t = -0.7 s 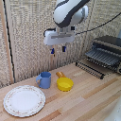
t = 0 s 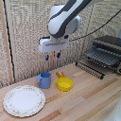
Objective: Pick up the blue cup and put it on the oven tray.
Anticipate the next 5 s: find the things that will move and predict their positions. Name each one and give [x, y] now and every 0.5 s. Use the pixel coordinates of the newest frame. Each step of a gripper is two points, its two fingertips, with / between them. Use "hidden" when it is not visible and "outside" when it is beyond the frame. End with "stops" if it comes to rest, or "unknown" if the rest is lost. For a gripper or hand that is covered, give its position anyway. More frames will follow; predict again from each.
blue cup: [44, 80] [44, 80] [44, 80] [43, 80] [43, 80] [42, 80] [43, 72] [50, 63] [57, 53] [65, 43] [75, 43]
gripper: [58, 57]/[48, 59] [56, 66]/[46, 68] [54, 74]/[44, 76] [53, 78]/[43, 80] [52, 78]/[44, 80] [48, 79]/[47, 79] [49, 72]/[49, 72] [52, 60]/[52, 60] [58, 51]/[58, 51] [71, 45]/[71, 45] [81, 45]/[81, 45]

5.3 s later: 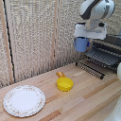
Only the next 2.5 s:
blue cup: [81, 44] [91, 42] [96, 40] [100, 44] [102, 50] [102, 52]
gripper: [87, 46]/[87, 46] [97, 44]/[96, 44] [102, 41]/[102, 41] [108, 45]/[107, 45] [110, 52]/[109, 52] [109, 52]/[109, 52]

